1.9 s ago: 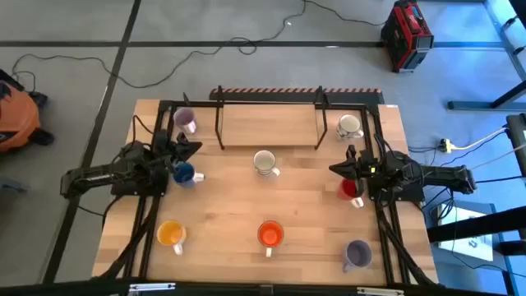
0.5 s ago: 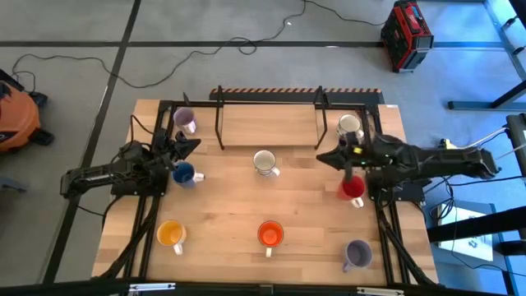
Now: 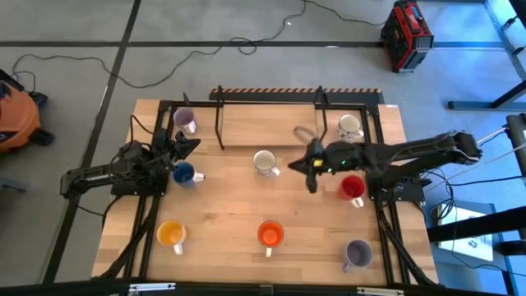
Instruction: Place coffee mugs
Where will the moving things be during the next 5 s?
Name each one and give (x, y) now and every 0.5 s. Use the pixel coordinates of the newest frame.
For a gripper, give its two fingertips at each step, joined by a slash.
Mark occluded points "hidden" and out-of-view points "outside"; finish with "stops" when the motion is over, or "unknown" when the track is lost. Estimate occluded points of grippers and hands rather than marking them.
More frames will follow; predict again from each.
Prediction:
white striped mug: (265, 164) (265, 164) (265, 164) (265, 164) (265, 164) (270, 147) (282, 127) (295, 109) (292, 107) (294, 104) (299, 103)
robot's right gripper: (287, 169)/(287, 169) (280, 179)/(281, 176) (273, 180)/(281, 168) (272, 175)/(276, 169) (273, 174)/(274, 172) (275, 157)/(276, 156) (289, 135)/(291, 134) (295, 120)/(297, 120) (289, 117)/(291, 117) (295, 111)/(297, 111) (296, 113)/(298, 113)

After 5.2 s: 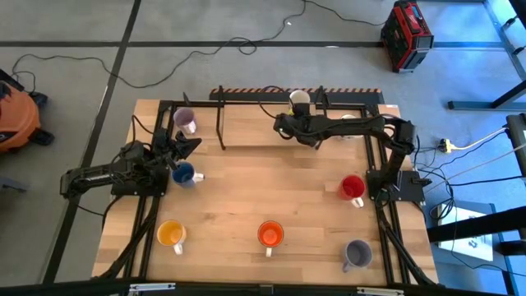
robot's right gripper: (298, 113)/(300, 113) (296, 113)/(302, 113) (296, 109)/(304, 109) (288, 106)/(296, 103) (277, 100)/(282, 93) (285, 103)/(289, 95) (289, 104)/(292, 96) (296, 106)/(299, 98) (289, 103)/(292, 94) (304, 105)/(310, 97) (331, 118)/(339, 111)

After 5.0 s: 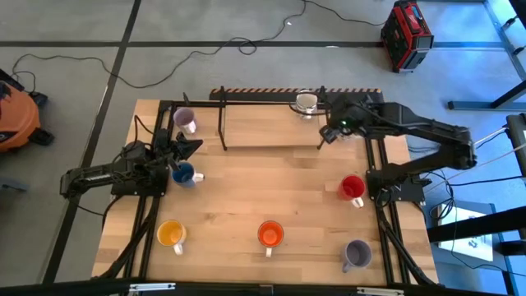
white mug with black pattern: (349, 128) (349, 128) (349, 128) (349, 128) (349, 128) (349, 128) (349, 128) (350, 126) (352, 126) (356, 132) (341, 147)
robot's right gripper: (330, 117)/(337, 110) (342, 128)/(351, 124) (350, 135)/(362, 130) (356, 133)/(364, 127) (357, 137)/(365, 131) (357, 138)/(365, 132) (353, 140)/(359, 134) (355, 139)/(356, 138) (363, 133)/(365, 131) (364, 145)/(366, 143) (349, 159)/(351, 158)

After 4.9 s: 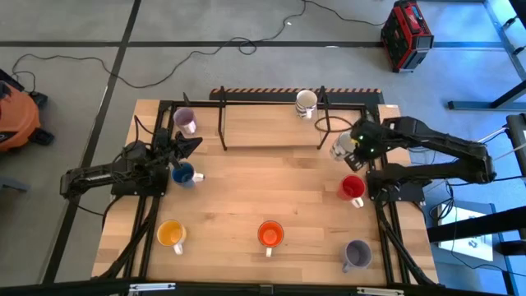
white mug with black pattern: (344, 146) (316, 155) (303, 149) (302, 133) (307, 129) (309, 128) (309, 128) (309, 128) hidden (309, 128) (309, 128)
robot's left gripper: (203, 139)/(203, 140) (204, 140)/(204, 141) (204, 140)/(204, 141) (204, 141)/(204, 142) (204, 141)/(204, 142) (204, 141)/(204, 142) (204, 141)/(204, 142) (204, 142)/(204, 143) (205, 143)/(204, 144) (205, 152)/(203, 157) (211, 148)/(209, 153)
robot's right gripper: (353, 158)/(355, 157) (325, 165)/(326, 164) (312, 160)/(314, 158) (307, 144)/(309, 143) (314, 143)/(316, 142) (315, 139)/(317, 138) (313, 139)/(317, 138) (311, 137)/(318, 134) (307, 133)/(315, 129) (301, 171)/(306, 162) (309, 203)/(312, 193)

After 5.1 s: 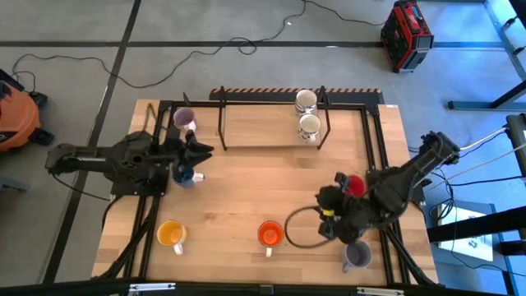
red mug with white handle: (351, 189) (351, 189) (351, 189) (351, 189) (351, 189) (350, 189) (348, 192) (329, 196) (294, 179) (269, 167) (264, 164)
robot's left gripper: (217, 150)/(215, 156) (241, 173)/(240, 179) (250, 188)/(249, 195) (252, 194)/(251, 201) (252, 189)/(252, 196) (252, 189)/(252, 195) (251, 188)/(251, 195) (234, 178)/(233, 185) (215, 169)/(215, 176) (215, 169)/(214, 177) (219, 169)/(219, 177)
robot's right gripper: (313, 209)/(316, 199) (344, 211)/(350, 204) (360, 207)/(365, 200) (370, 213)/(376, 207) (357, 206)/(364, 202) (356, 201)/(359, 199) (355, 203)/(357, 202) (336, 207)/(337, 205) (300, 189)/(302, 187) (274, 179)/(276, 178) (270, 176)/(272, 175)

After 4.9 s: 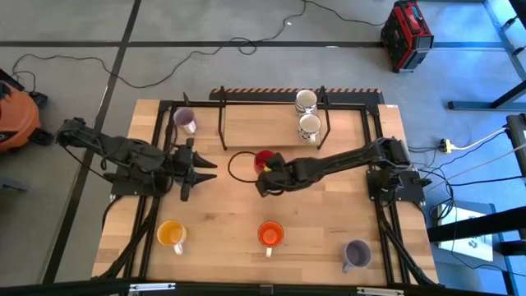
robot's left gripper: (218, 168)/(218, 176) (224, 172)/(224, 180) (227, 173)/(227, 181) (246, 184)/(247, 191) (265, 185)/(269, 190) (267, 182)/(270, 187) (256, 175)/(261, 180) (262, 180)/(265, 185) (269, 177)/(272, 182) (269, 177)/(272, 183) (260, 179)/(263, 185)
robot's right gripper: (271, 175)/(273, 174) (272, 178)/(273, 177) (264, 181)/(273, 175) (296, 185)/(303, 173) (321, 192)/(329, 180) (329, 196)/(339, 186) (328, 199)/(337, 189) (327, 199)/(336, 189) (326, 199)/(336, 190) (322, 200)/(331, 190) (295, 204)/(302, 194)

